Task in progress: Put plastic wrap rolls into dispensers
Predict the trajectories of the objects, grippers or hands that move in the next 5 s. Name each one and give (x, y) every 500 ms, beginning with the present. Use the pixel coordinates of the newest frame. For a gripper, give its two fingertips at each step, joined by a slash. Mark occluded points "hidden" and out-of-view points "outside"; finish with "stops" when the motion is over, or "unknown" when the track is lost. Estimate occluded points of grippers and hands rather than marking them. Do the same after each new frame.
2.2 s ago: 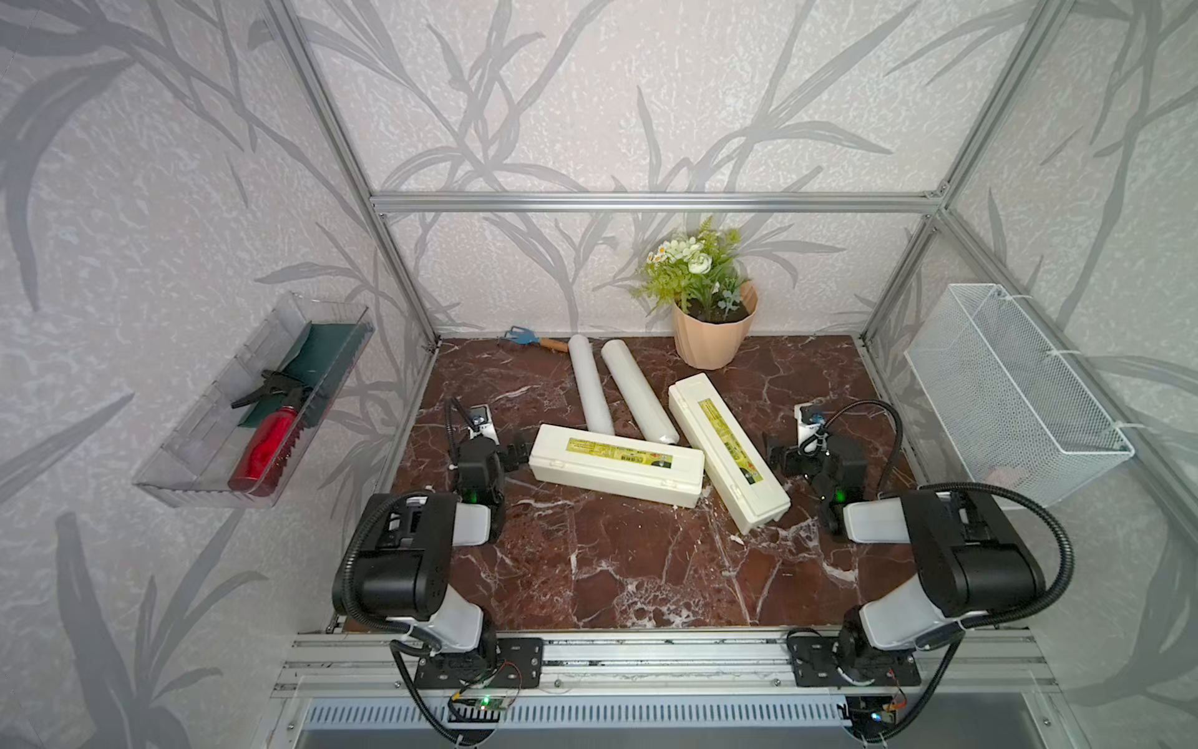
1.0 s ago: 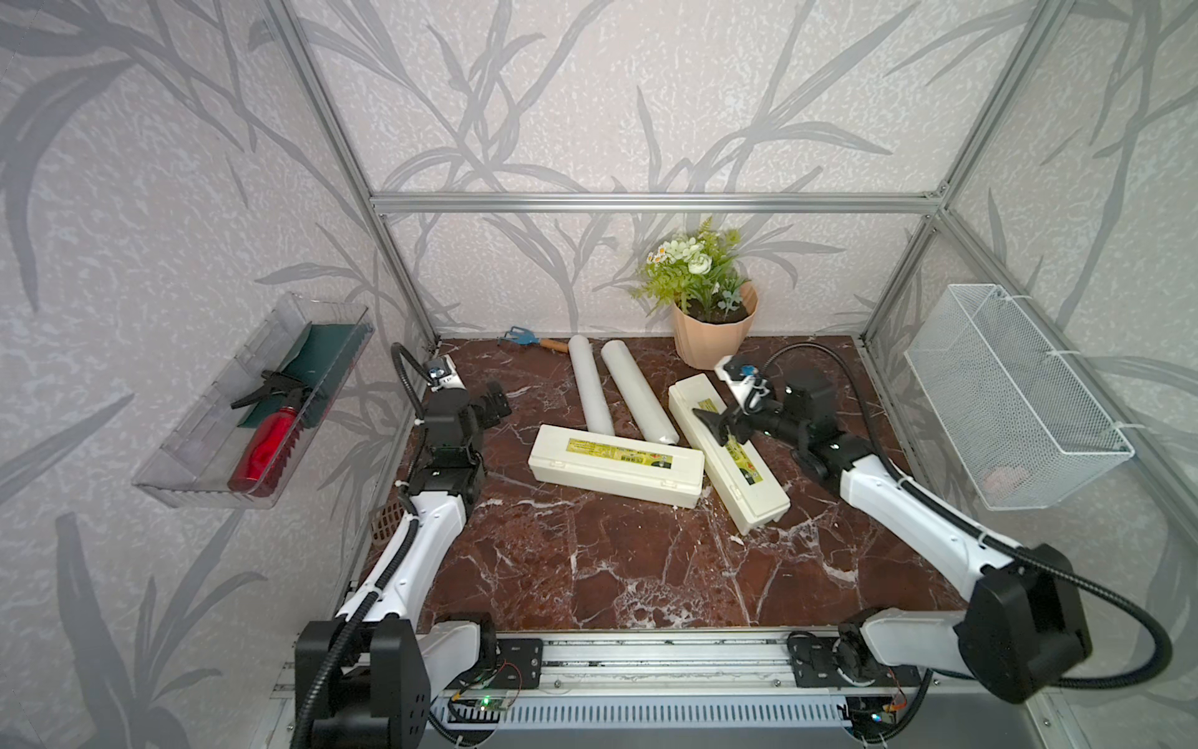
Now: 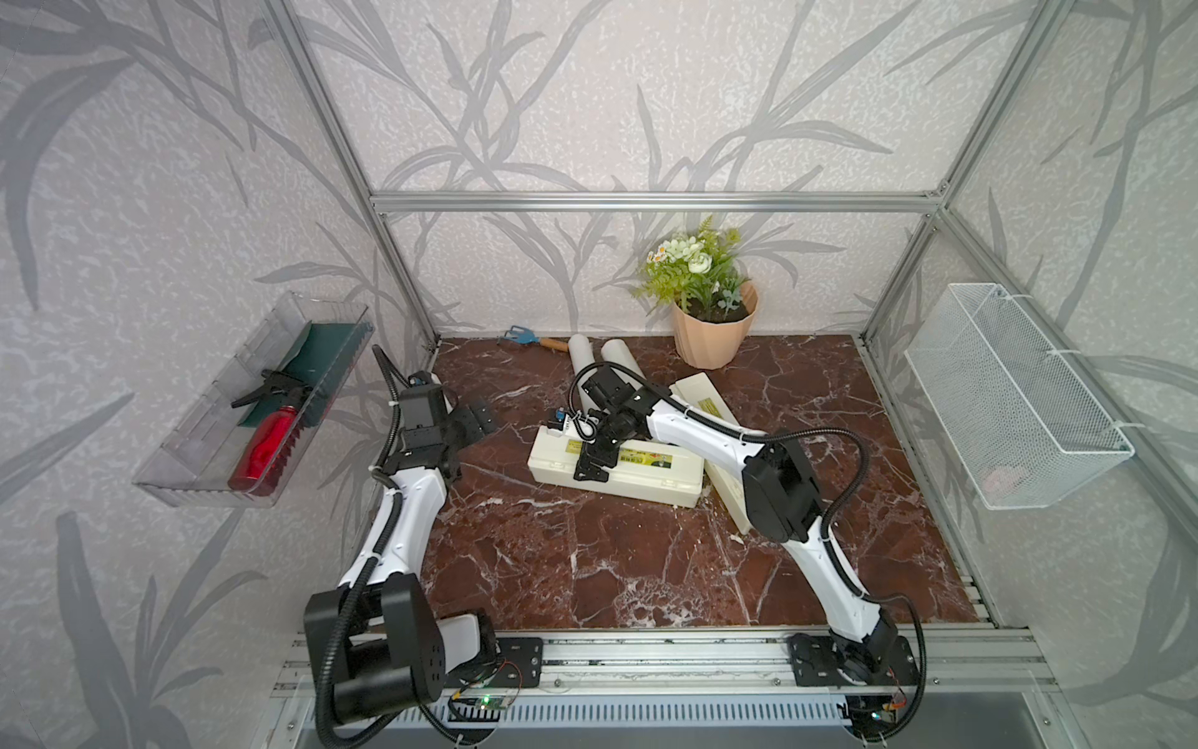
cream dispenser lid with yellow label: (616, 461) (609, 463) (612, 426) (650, 369) (663, 387) (665, 394) (669, 400) (678, 406) (678, 404) (679, 400) (680, 392)
cream dispenser base tray: (616, 474) (609, 473) (612, 439) (649, 384) (660, 400) (662, 407) stops
robot's left gripper: (439, 430)/(483, 408) (443, 424)/(486, 403) (446, 361)/(494, 355) (524, 367)/(560, 399) (571, 372)/(594, 415) (591, 380)/(608, 422) (603, 386)/(617, 428) stops
robot's right gripper: (575, 479)/(583, 439) (568, 484)/(575, 448) (560, 442)/(564, 401) (614, 389)/(614, 349) (628, 418)/(620, 377) (629, 425)/(618, 383) (625, 428)/(613, 379) (615, 431)/(605, 381) (622, 431)/(613, 382) (626, 427)/(616, 385) (621, 421)/(611, 379)

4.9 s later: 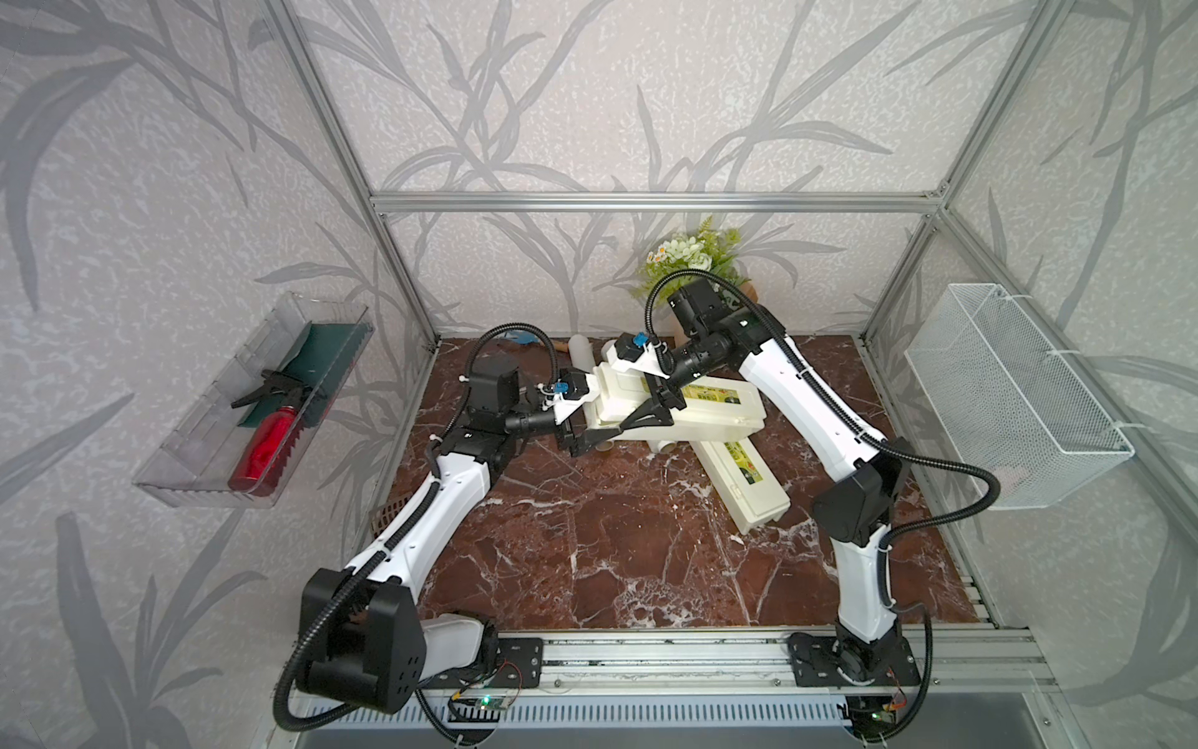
cream dispenser lid with yellow label: (680, 395) (677, 383) (664, 408) (640, 467) (640, 500) (656, 522) stops
cream dispenser base tray: (666, 416) (643, 405) (593, 385) (535, 371) (514, 385) (509, 405) (524, 403) (540, 400) (545, 406) (541, 434) (543, 441)
robot's left gripper: (604, 382)/(617, 427) (589, 387)/(608, 428) (528, 381)/(559, 411) (485, 373)/(526, 394) (458, 405)/(505, 414) (478, 429)/(524, 431) (497, 440)/(541, 443) (514, 437)/(556, 442) (523, 487)/(564, 481) (534, 511)/(574, 500) (531, 511)/(577, 498)
robot's right gripper: (623, 422)/(613, 380) (633, 380)/(635, 338) (624, 417)/(621, 371) (588, 503)/(576, 458) (587, 535)/(581, 498) (594, 550)/(592, 510) (597, 518)/(599, 478) (612, 484)/(625, 452) (613, 421)/(641, 398) (614, 401)/(642, 387) (621, 404)/(644, 392)

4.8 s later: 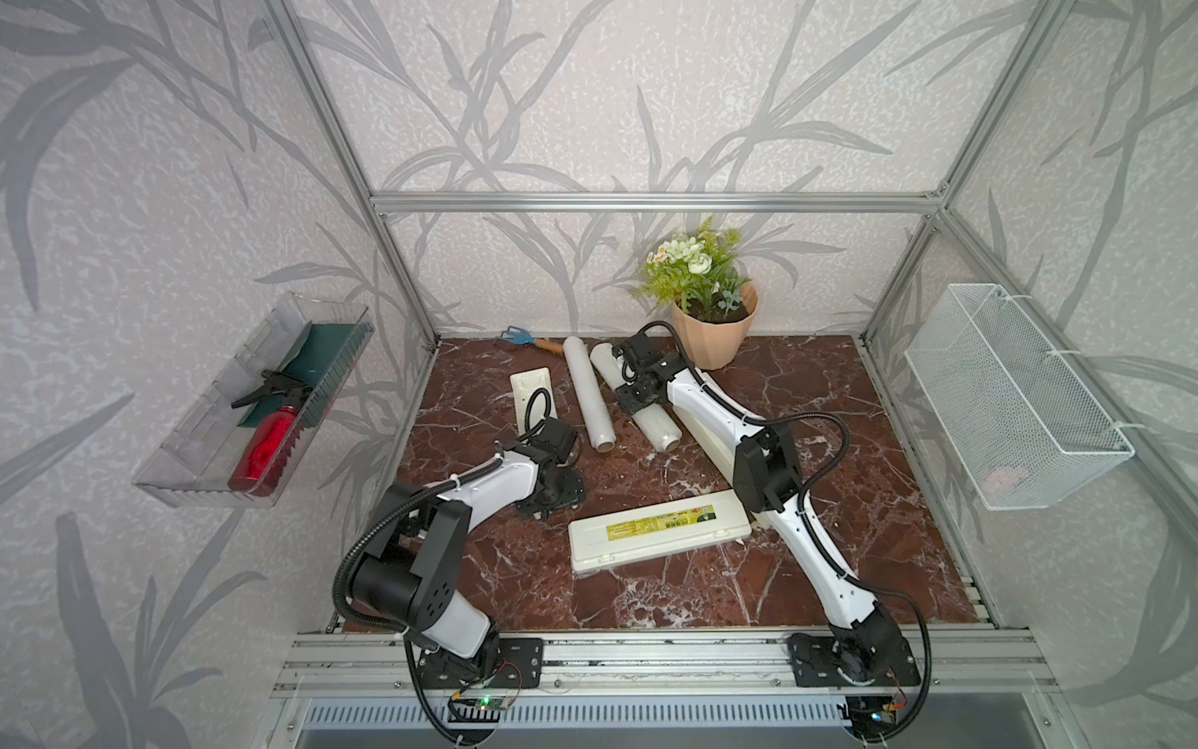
cream dispenser base tray: (541, 436) (545, 446) (547, 446) (547, 446) (558, 446) stops
white plastic wrap roll: (635, 397) (638, 401) (629, 382) (590, 397) (582, 404) (571, 412) (565, 421) (560, 431) (558, 430) (562, 438) (564, 441)
robot's left gripper: (535, 512)/(575, 500) (533, 500)/(579, 488) (490, 430)/(523, 417) (516, 456)/(531, 449) (546, 475)/(555, 469) (500, 440)/(522, 425) (463, 429)/(489, 413) (470, 434)/(494, 418) (469, 433)/(494, 418) (469, 431)/(498, 415) (478, 421)/(510, 404)
robot's right gripper: (622, 403)/(643, 392) (623, 408)/(646, 396) (610, 388)/(636, 377) (572, 399)/(599, 390) (561, 407)/(589, 401) (550, 417)/(578, 409) (543, 437)/(570, 428) stops

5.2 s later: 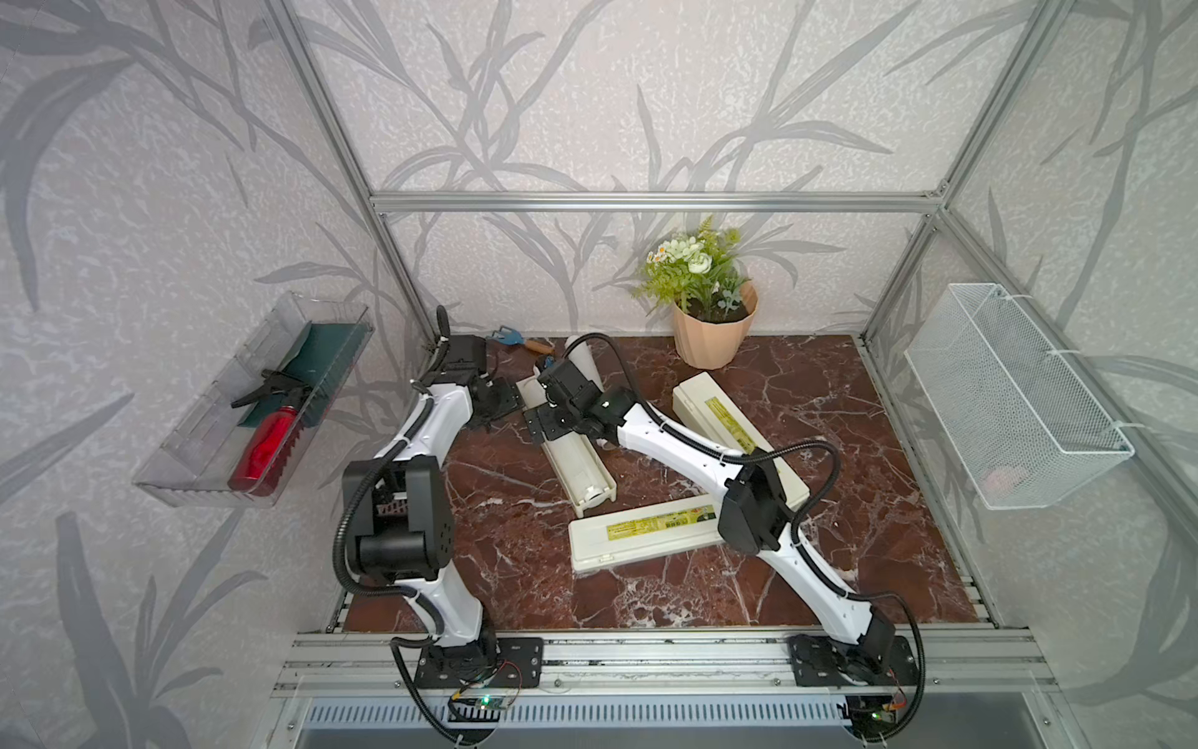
cream dispenser lid with yellow label: (659, 530) (659, 530) (659, 530) (658, 529) (654, 525) (662, 517) (661, 455) (655, 433) (655, 434) (642, 444) (630, 454)
cream dispenser base tray: (565, 444) (565, 444) (565, 444) (565, 444) (565, 442) (565, 442) (578, 452) (606, 466) (627, 472) stops
white plastic wrap roll: (565, 442) (565, 442) (565, 442) (565, 442) (565, 442) (565, 442) (578, 451) (606, 464) (627, 470) (623, 472) hidden
robot's left gripper: (486, 417)/(517, 401) (510, 411)/(538, 398) (520, 423)/(542, 413) (522, 425)/(540, 417) (524, 428)/(538, 421) (532, 427)/(538, 423) (541, 430)/(542, 429) (578, 458)/(582, 455) (582, 457)/(591, 448) (520, 409)/(539, 394) (530, 423)/(552, 412)
robot's right gripper: (527, 422)/(568, 404) (638, 464)/(652, 422) (667, 534)/(660, 488) (663, 549)/(655, 503) (661, 545)/(652, 500) (668, 544)/(659, 499) (657, 476)/(671, 437) (638, 435)/(667, 410) (636, 444)/(666, 425) (615, 459)/(649, 441) (605, 459)/(641, 442)

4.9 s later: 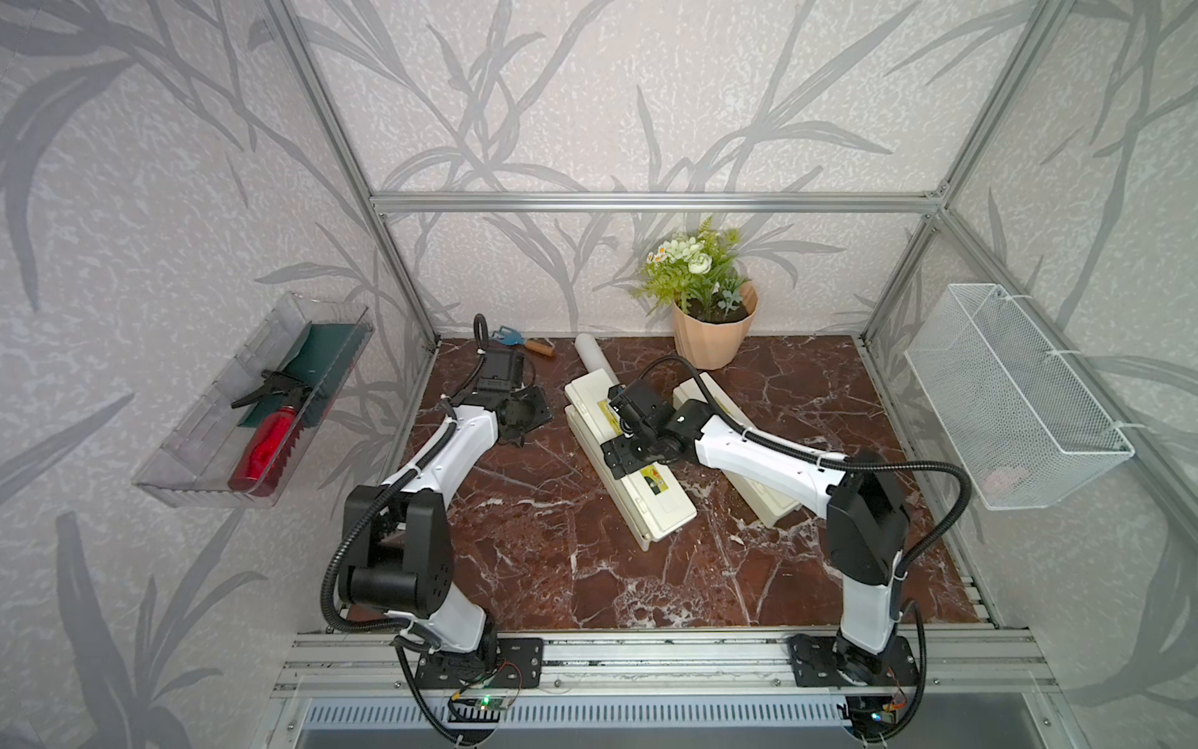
robot's left gripper: (529, 420)/(551, 409) (530, 421)/(552, 410) (529, 424)/(553, 413) (531, 441)/(557, 429) (532, 438)/(562, 424) (534, 438)/(563, 424) (535, 438)/(564, 424) (536, 439)/(565, 425) (538, 442)/(567, 428) (542, 443)/(571, 429) (550, 447)/(579, 434)

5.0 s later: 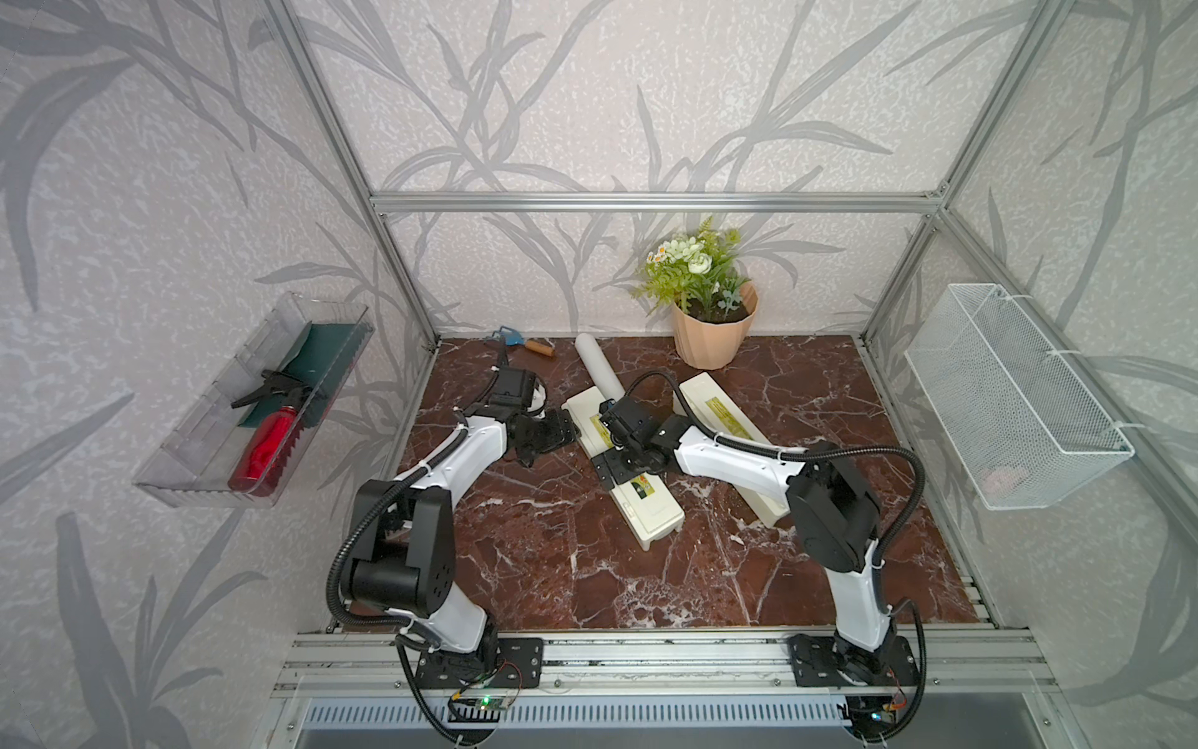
cream dispenser lid with yellow label: (623, 463) (625, 463) (628, 463) (632, 461) (615, 464) (603, 466) stops
cream dispenser base tray: (623, 472) (625, 471) (628, 470) (632, 468) (615, 472) (603, 474) stops
robot's left gripper: (550, 447)/(579, 434) (560, 449)/(589, 436) (585, 449)/(612, 436) (597, 441)/(623, 427) (590, 445)/(617, 431) (585, 455)/(611, 441) (583, 455)/(608, 440) (583, 460)/(606, 442) (589, 457)/(607, 438) (579, 468)/(607, 453) (573, 487)/(603, 474)
robot's right gripper: (599, 472)/(639, 452) (601, 473)/(639, 454) (624, 471)/(660, 457) (637, 483)/(661, 479) (615, 492)/(638, 490) (608, 497)/(626, 496) (603, 495)/(621, 496) (604, 495)/(617, 497) (597, 500)/(610, 502) (598, 499)/(618, 498) (601, 498)/(620, 496)

